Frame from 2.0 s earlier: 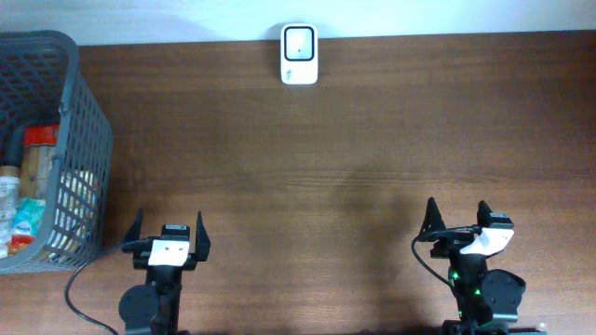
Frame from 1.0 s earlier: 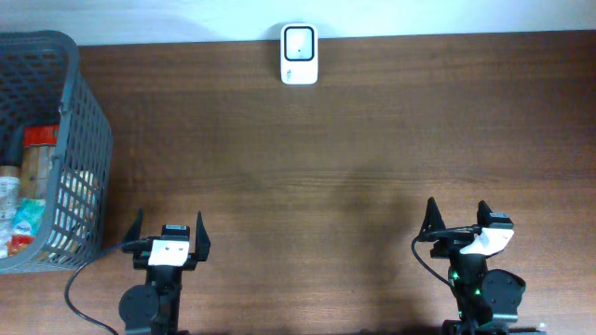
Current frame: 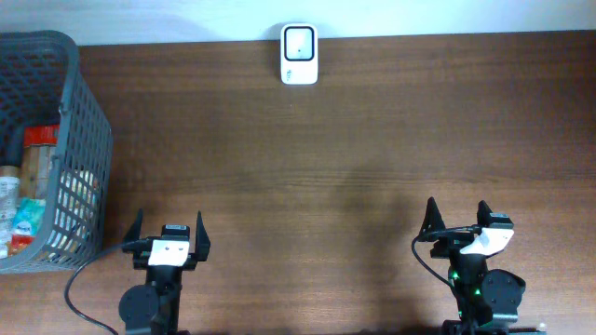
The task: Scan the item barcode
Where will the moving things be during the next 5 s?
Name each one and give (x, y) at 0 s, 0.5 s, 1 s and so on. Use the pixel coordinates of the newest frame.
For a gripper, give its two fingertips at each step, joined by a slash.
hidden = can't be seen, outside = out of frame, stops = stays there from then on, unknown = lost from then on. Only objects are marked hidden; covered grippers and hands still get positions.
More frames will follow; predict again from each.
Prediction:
pale yellow snack bag: (71, 210) (71, 210) hidden (71, 210) (71, 210) (17, 157) (196, 157) (296, 175) stops
robot's left gripper: (141, 211)/(194, 215) (152, 202)/(206, 212) (123, 33)/(181, 46) outside/(10, 127) (64, 189)/(76, 179) outside (201, 88)/(201, 88) (288, 143)/(313, 142) (3, 108)/(60, 84) (23, 220)/(59, 203) outside

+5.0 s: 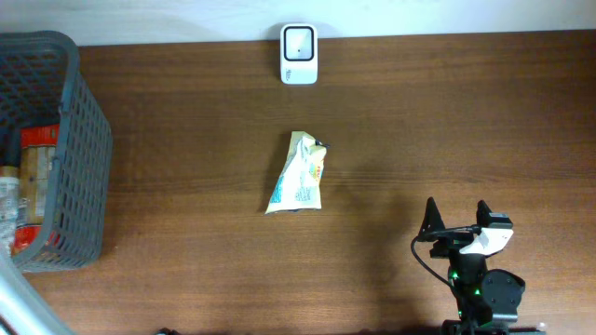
pale yellow snack bag: (298, 174) (298, 174) (307, 176) (316, 178) stops
small teal tissue pack: hidden (256, 173) (260, 178) (265, 182) (265, 183) (265, 183) (265, 183) (269, 182) (283, 179) stops
orange spaghetti packet: (35, 188) (35, 188) (35, 188) (35, 188) (37, 186) (53, 159) (124, 105) (241, 171) (245, 177) stops
robot's left gripper: outside (255, 159)/(259, 159) (84, 70)/(143, 59) (6, 180)/(51, 161) (22, 193)/(61, 179) (25, 170)/(31, 168) (141, 84)/(149, 84) (227, 168)/(253, 163) outside/(14, 76) outside/(30, 191) outside/(27, 205)

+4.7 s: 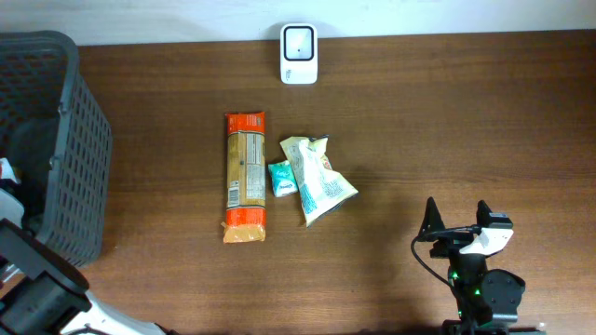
pale yellow snack bag: (318, 179) (318, 179) (318, 179) (318, 179) (318, 179) (362, 182) (371, 183) stops
small teal tissue pack: (283, 179) (283, 179) (283, 179) (283, 179) (283, 179) (327, 187) (336, 189) stops
orange spaghetti packet: (245, 177) (245, 177) (245, 177) (245, 177) (245, 177) (297, 178) (307, 179) stops
white tube with gold cap: (6, 212) (6, 212) (17, 186) (83, 77) (192, 152) (268, 168) (278, 168) stops
robot's left gripper: outside/(33, 203) outside/(22, 209) (5, 205)/(6, 205) outside (204, 154)/(205, 154) (264, 160)/(265, 160) (200, 120)/(245, 119) (153, 106)/(203, 112) stops
robot's right gripper: (432, 199)/(478, 201) (432, 199)/(478, 201) (432, 199)/(478, 201) (432, 199)/(477, 201) (432, 199)/(477, 201) (432, 199)/(477, 201) (432, 199)/(477, 201) (415, 191)/(461, 183) (384, 176)/(414, 172) (360, 185)/(381, 179) (360, 177)/(385, 184)

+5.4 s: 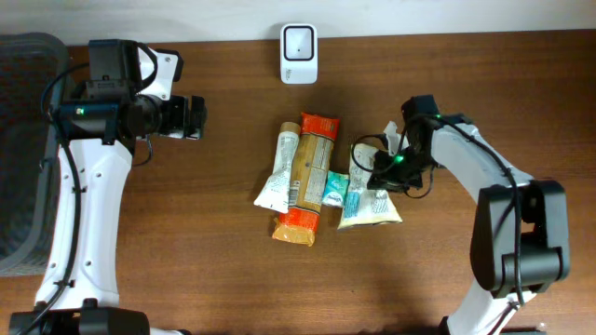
pale yellow snack bag: (368, 186) (371, 184) (371, 182) (373, 173) (376, 173) (387, 168) (391, 164) (393, 160) (396, 161) (400, 184) (403, 197)
robot's right gripper: (369, 186)/(374, 188) (374, 156)/(409, 159) (371, 157)/(379, 158) (371, 134)/(401, 135) (347, 178)/(355, 178) (397, 192)/(404, 193) (390, 124)/(405, 126) (366, 128)/(379, 126) (416, 108)/(416, 108) (397, 156)/(397, 156) (432, 147)/(474, 155)

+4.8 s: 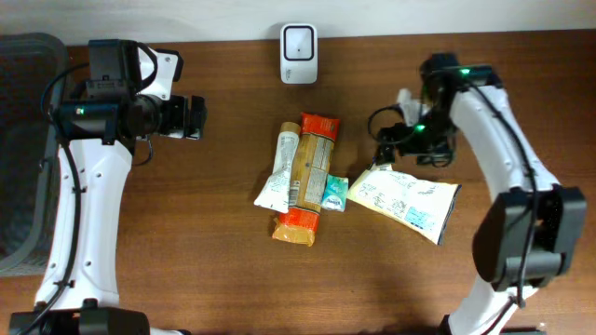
pale yellow snack bag: (405, 200) (401, 193) (396, 186) (392, 180) (392, 185) (383, 153) (369, 112) (335, 39) (311, 22) (330, 36) (374, 47)
robot's right gripper: (373, 163)/(412, 161) (426, 193)/(457, 209) (399, 190)/(406, 194) (409, 182)/(409, 182) (399, 184)/(417, 184) (400, 181)/(400, 181) (401, 116)/(401, 116) (372, 63)/(372, 63) (324, 20)/(324, 20) (305, 31)/(305, 31) (337, 25)/(337, 25)

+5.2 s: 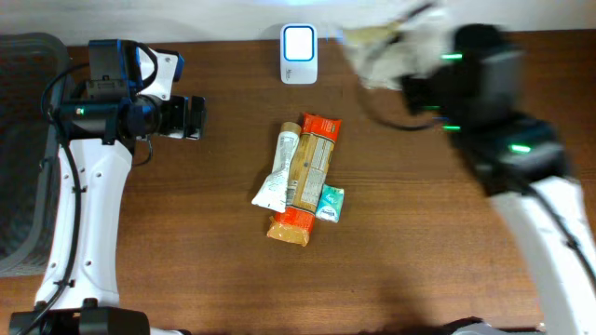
pale yellow snack bag: (391, 51) (436, 100) (481, 149) (499, 168) stops
small teal tissue pack: (330, 203) (330, 203) (330, 203) (330, 203) (330, 203) (338, 203) (360, 203) (393, 199) (367, 209) (370, 207) (370, 212)
robot's right gripper: (416, 53)/(417, 52) (524, 136)/(524, 136) (546, 116)/(578, 149) (421, 96)/(457, 111) (335, 197)/(355, 200) (331, 206)/(337, 207) (384, 190)/(384, 190) (399, 191)/(400, 191) (329, 219)/(343, 211) (361, 186)/(383, 178) (372, 198)/(372, 198)

